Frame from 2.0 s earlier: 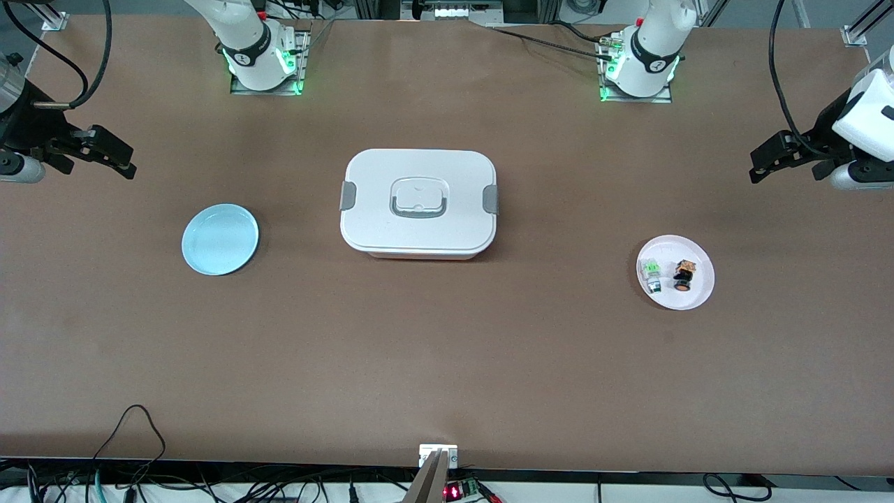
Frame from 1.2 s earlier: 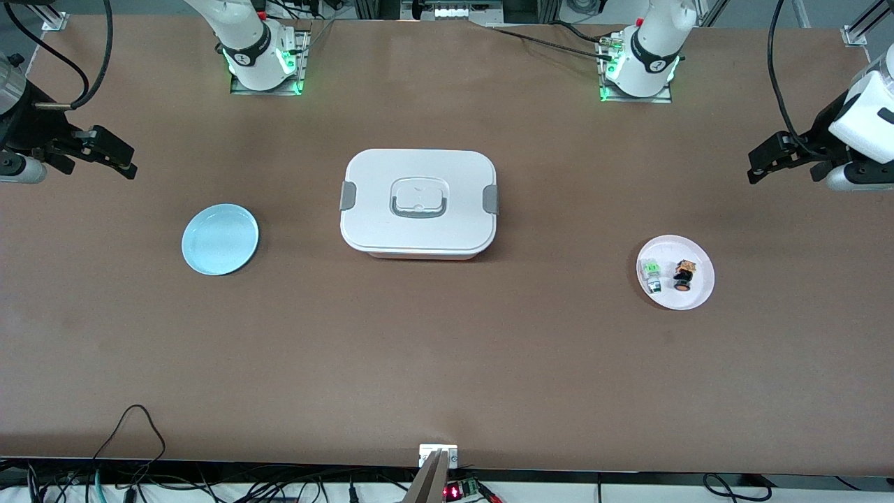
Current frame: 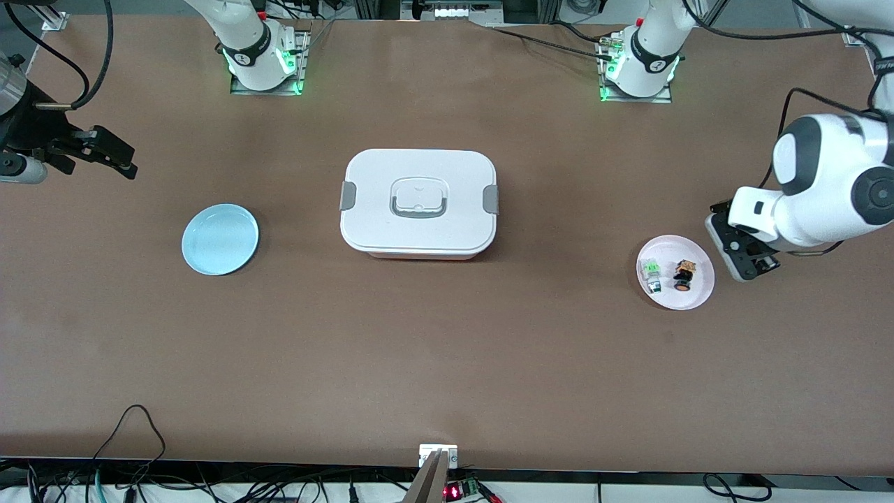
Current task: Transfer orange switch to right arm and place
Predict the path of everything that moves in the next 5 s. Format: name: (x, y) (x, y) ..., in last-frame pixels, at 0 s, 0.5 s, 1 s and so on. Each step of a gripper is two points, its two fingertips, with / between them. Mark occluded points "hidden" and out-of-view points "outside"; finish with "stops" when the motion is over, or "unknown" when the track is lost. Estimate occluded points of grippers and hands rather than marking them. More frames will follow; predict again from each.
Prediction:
orange switch: (684, 275) (684, 275) (684, 275) (684, 275) (683, 275) (668, 270) (586, 251) (509, 219) (437, 183) (365, 147) (338, 134)
robot's left gripper: (709, 225)/(730, 264) (694, 250)/(694, 288) (687, 255)/(680, 290) (687, 260)/(681, 294) (683, 267)/(679, 293) (673, 262)/(672, 289) (587, 235)/(589, 267) (470, 187)/(470, 226) (375, 124)/(375, 171) (361, 122)/(361, 168) (334, 111)/(337, 157)
robot's right gripper: (71, 167)/(129, 172) (70, 168)/(129, 173) (70, 168)/(128, 173) (70, 168)/(128, 173) (70, 168)/(128, 173) (70, 168)/(128, 173) (71, 166)/(129, 172) (139, 159)/(182, 156) (225, 147)/(243, 134) (269, 145)/(268, 138) (343, 146)/(347, 142)

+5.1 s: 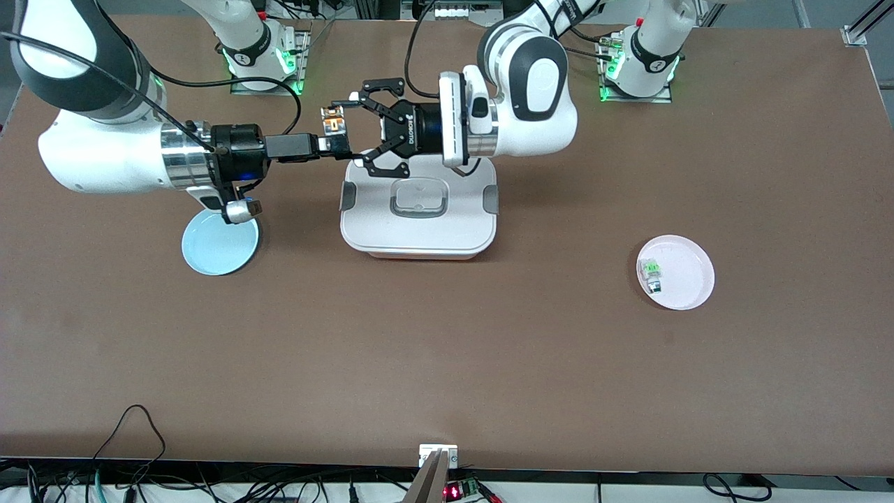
orange switch: (335, 133) (332, 131) (332, 131) (332, 131) (327, 130) (303, 150) (254, 198) (240, 220) (227, 241) (222, 254) (225, 254)
robot's left gripper: (330, 107)/(334, 154) (328, 106)/(331, 153) (327, 107)/(331, 153) (326, 105)/(330, 153) (333, 101)/(338, 164) (439, 187)/(458, 251) (599, 273)/(633, 325) (702, 298)/(742, 339) (765, 276)/(815, 316) (812, 223)/(870, 263) (780, 186)/(838, 204)
robot's right gripper: (346, 146)/(351, 143) (349, 137)/(351, 134) (347, 126)/(348, 124) (346, 126)/(347, 124) (343, 127)/(344, 125) (311, 151)/(319, 143) (244, 201)/(257, 186) (209, 250)/(217, 232) (207, 261)/(212, 245) (216, 258)/(221, 241) (198, 274)/(211, 239)

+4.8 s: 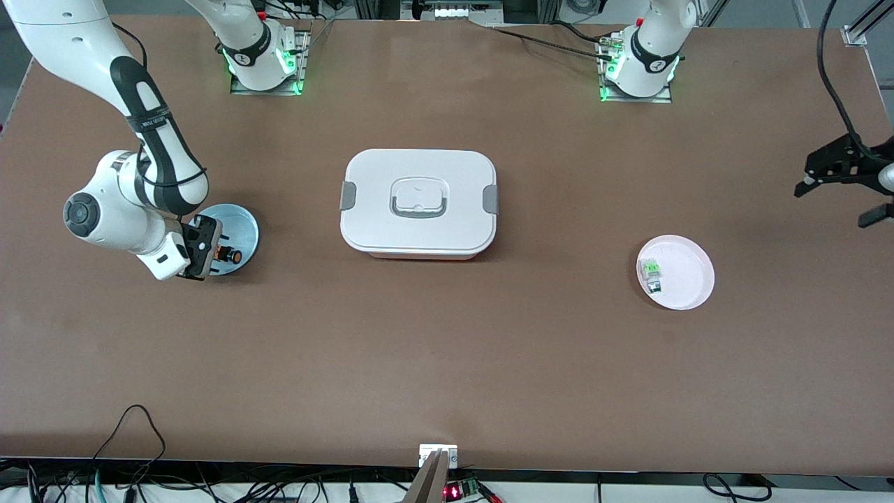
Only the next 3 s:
robot's left gripper: (797, 193)/(856, 222) (779, 187)/(839, 190) (773, 189)/(837, 187) (774, 188)/(836, 186) (773, 184)/(835, 183) (771, 184)/(832, 185) (765, 184)/(826, 186)
robot's right gripper: (210, 266)/(219, 237) (172, 279)/(195, 242) (137, 252)/(177, 226) (102, 197)/(155, 183) (65, 158)/(124, 160) (52, 155)/(113, 157) (42, 154)/(104, 156)

